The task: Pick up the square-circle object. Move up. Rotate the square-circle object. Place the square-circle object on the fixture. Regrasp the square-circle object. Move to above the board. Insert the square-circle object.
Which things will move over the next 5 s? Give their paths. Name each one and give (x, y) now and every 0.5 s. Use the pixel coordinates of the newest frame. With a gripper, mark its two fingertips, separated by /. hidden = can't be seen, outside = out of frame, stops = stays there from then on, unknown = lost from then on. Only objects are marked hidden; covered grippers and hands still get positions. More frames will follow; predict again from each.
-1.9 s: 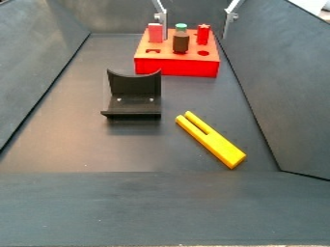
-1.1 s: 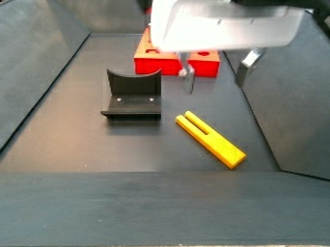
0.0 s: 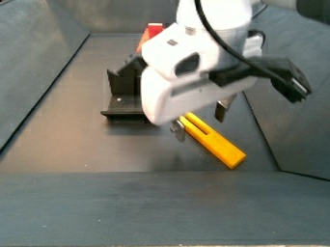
yellow two-pronged square-circle object: (211, 140) (211, 140) (209, 141) (208, 141) (207, 135) (208, 122) (210, 95) (212, 79) stops
gripper: (183, 137)/(216, 121) (190, 150)/(221, 132) (201, 145)/(214, 137) (200, 145)/(214, 137) (195, 141)/(210, 134) (198, 126)/(214, 119) (201, 100)/(216, 94) (202, 79)/(218, 74) (201, 78)/(220, 77) (201, 76)/(220, 79) (202, 74)/(220, 81)

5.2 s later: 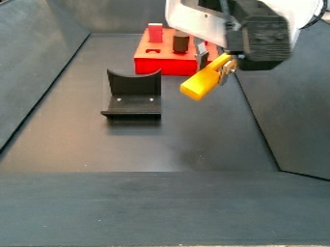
yellow two-pronged square-circle object: (212, 77) (212, 77) (213, 76) (214, 77) (214, 77) (215, 78) (215, 79) (214, 84) (213, 92) (211, 100) (210, 106)
gripper: (202, 73)/(219, 81) (205, 72)/(217, 82) (207, 72)/(214, 83) (211, 72)/(211, 83) (214, 73)/(207, 82) (217, 74)/(204, 81) (219, 75)/(202, 79) (220, 77)/(201, 77) (219, 87)/(201, 86) (217, 99)/(199, 99) (215, 105)/(198, 106)

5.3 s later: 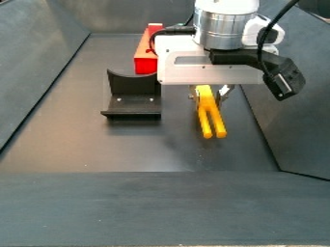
yellow two-pronged square-circle object: (210, 109) (209, 113) (210, 116) stops
gripper: (214, 108)/(197, 108) (223, 111)/(186, 112) (226, 95)/(187, 94) (230, 79)/(188, 79) (228, 75)/(191, 83) (223, 73)/(196, 88) (216, 70)/(203, 91) (210, 69)/(211, 93) (203, 69)/(219, 93) (197, 70)/(226, 91) (192, 72)/(230, 88)

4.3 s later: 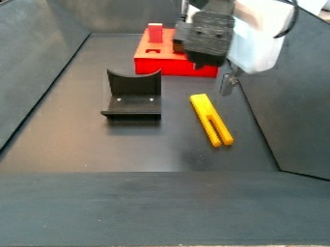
gripper: (199, 69)/(223, 92) (193, 71)/(229, 89) (190, 74)/(232, 86) (189, 78)/(232, 82) (189, 88)/(231, 89) (188, 102)/(227, 103) (187, 110)/(225, 111) (186, 116)/(223, 117) stops

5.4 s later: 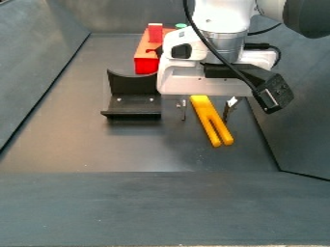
yellow two-pronged square-circle object: (210, 118) (210, 118) (209, 118) (206, 115) (209, 100) (211, 82) (216, 61) (214, 42) (197, 27) (175, 21) (156, 20)
gripper: (186, 117)/(222, 118) (186, 117)/(222, 118) (186, 117)/(222, 118) (195, 116)/(212, 116) (198, 100)/(215, 101) (198, 83)/(217, 84) (202, 64)/(222, 65) (206, 39)/(228, 41) (184, 27)/(204, 28) (164, 21)/(183, 21) (148, 18)/(167, 19)

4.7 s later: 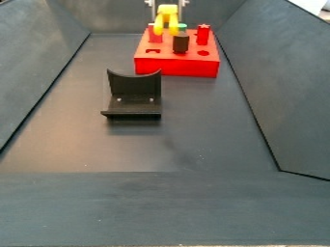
yellow two-pronged square-circle object: (167, 19) (149, 21) (136, 22) (132, 24) (134, 40) (135, 56) (135, 66) (134, 75) (134, 79) stops
gripper: (157, 20)/(176, 20) (141, 21)/(160, 22) (125, 24)/(145, 25) (123, 21)/(143, 23) (125, 32)/(144, 32) (125, 63)/(143, 62) (125, 79)/(141, 79) (113, 74)/(150, 75) (107, 48)/(148, 48) (114, 35)/(156, 35) (141, 35)/(183, 34)

